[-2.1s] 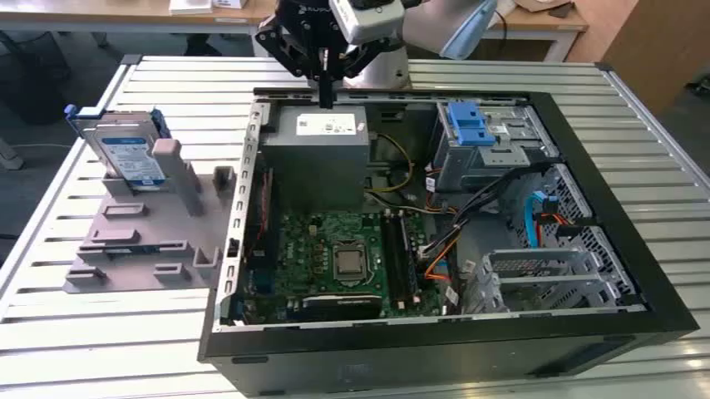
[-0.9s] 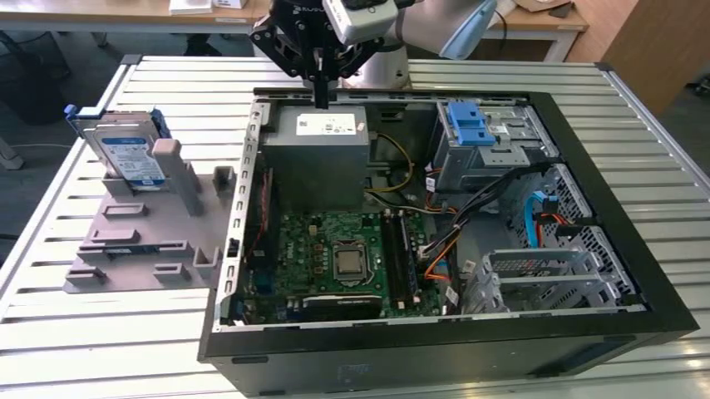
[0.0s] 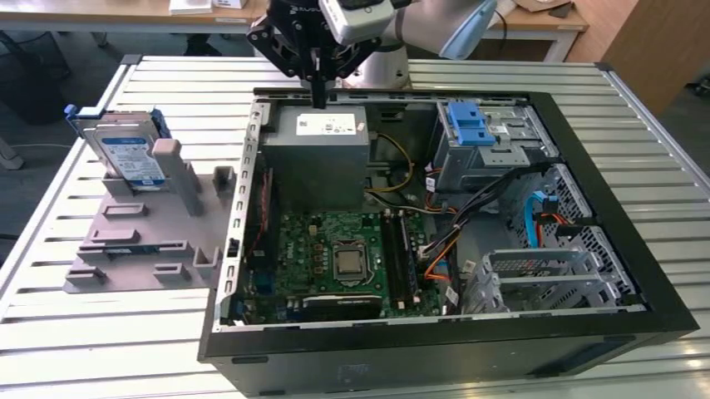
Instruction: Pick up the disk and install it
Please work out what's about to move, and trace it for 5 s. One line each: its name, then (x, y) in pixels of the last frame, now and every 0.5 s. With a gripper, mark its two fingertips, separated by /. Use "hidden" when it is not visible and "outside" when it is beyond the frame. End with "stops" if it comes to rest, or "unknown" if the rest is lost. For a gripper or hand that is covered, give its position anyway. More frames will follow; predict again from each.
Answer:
gripper: (322, 105)/(321, 105) (316, 105)/(315, 105) (310, 105)/(309, 105) (306, 105)/(305, 105) (303, 106)/(302, 106) (301, 106)/(300, 106) (299, 106)/(298, 106) (297, 106)/(296, 106) stops

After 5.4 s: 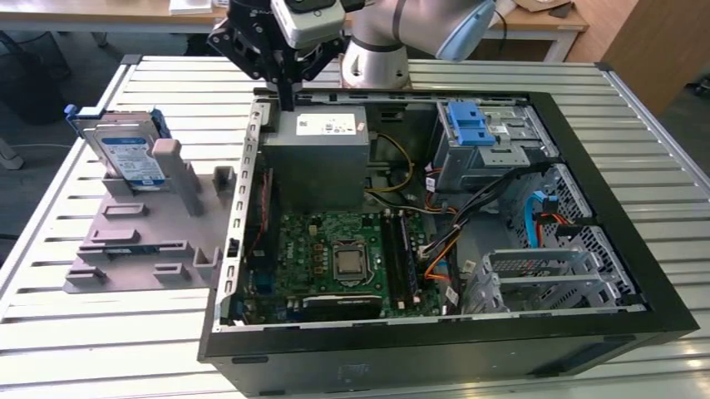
gripper: (291, 107)/(290, 107) (289, 108)/(288, 108) (287, 108)/(287, 108) (287, 108)/(286, 108) (285, 108)/(285, 108) (282, 108)/(281, 108) (276, 108)/(275, 108) (269, 108)/(269, 108) (262, 108)/(261, 108) (254, 107)/(253, 106) (246, 105)/(245, 105)

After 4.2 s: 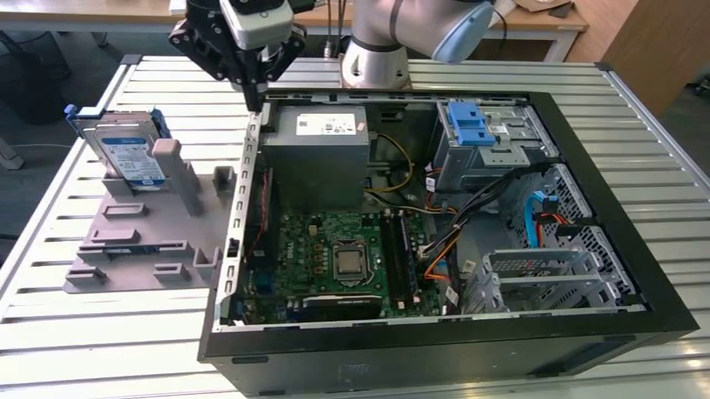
gripper: (259, 108)/(258, 108) (251, 105)/(250, 105) (242, 105)/(242, 104) (242, 105)/(241, 104) (241, 105)/(241, 105) (241, 105)/(241, 105) (239, 105)/(238, 105) (229, 104)/(228, 104) (220, 103)/(220, 103) (207, 101)/(206, 101) (189, 100)/(189, 100)

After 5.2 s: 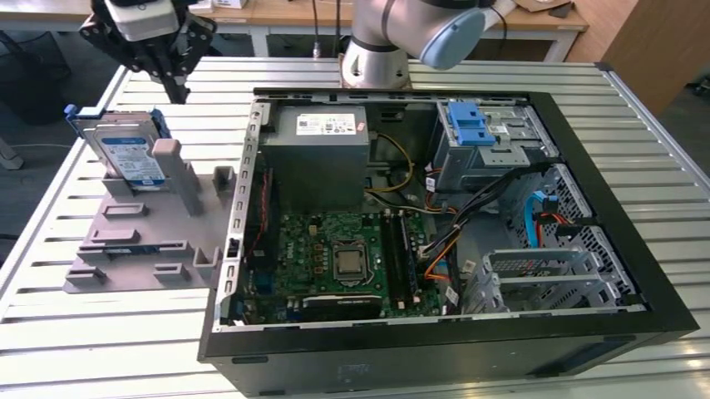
gripper: (182, 100)/(182, 100) (163, 100)/(163, 100) (145, 100)/(145, 100) (129, 100)/(129, 100) (117, 98)/(117, 98) (106, 97)/(106, 97) (95, 96)/(94, 96) (85, 96)/(85, 96) stops

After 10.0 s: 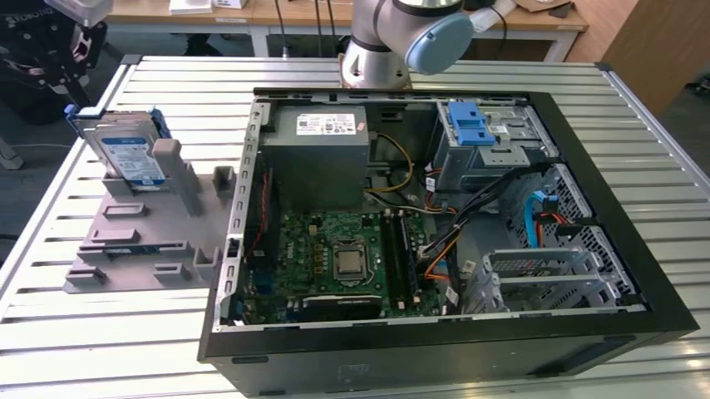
gripper: (84, 105)/(83, 105) (84, 106)/(83, 106) (85, 106)/(84, 106) (86, 106)/(85, 107) (90, 107)/(90, 107) (90, 107)/(90, 107) (90, 108)/(90, 108) (91, 107)/(89, 109) (96, 103)/(84, 114) (99, 99)/(81, 118) (98, 98)/(78, 122)

